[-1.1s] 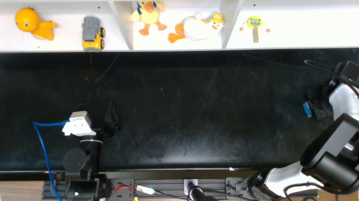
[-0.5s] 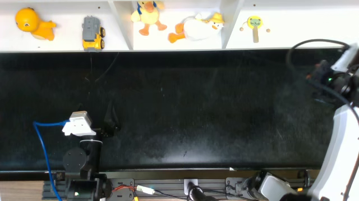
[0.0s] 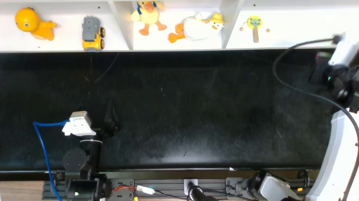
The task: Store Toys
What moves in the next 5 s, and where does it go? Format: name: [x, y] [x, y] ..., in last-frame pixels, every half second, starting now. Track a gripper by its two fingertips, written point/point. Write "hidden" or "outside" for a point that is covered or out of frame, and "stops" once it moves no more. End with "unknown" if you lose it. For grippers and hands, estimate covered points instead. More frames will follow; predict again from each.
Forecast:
multicolored puzzle cube: [324, 60] [332, 47] [331, 37] [319, 31] [315, 25] [313, 24] stops
robot's right gripper: [317, 60]/[331, 62] [328, 51]/[342, 53] [323, 37]/[336, 36] [305, 32]/[318, 29] [304, 19]/[316, 18] [299, 18]/[324, 21] [310, 51]/[338, 65] [242, 91]/[270, 83] [221, 100]/[250, 91] [222, 100]/[250, 91] [238, 103]/[271, 93]

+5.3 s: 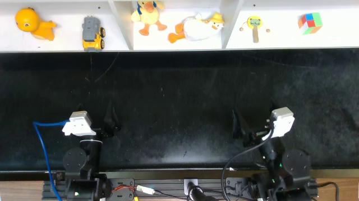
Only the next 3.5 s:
robot's right gripper: [235, 109]/[265, 102] [230, 105]/[258, 98] stops

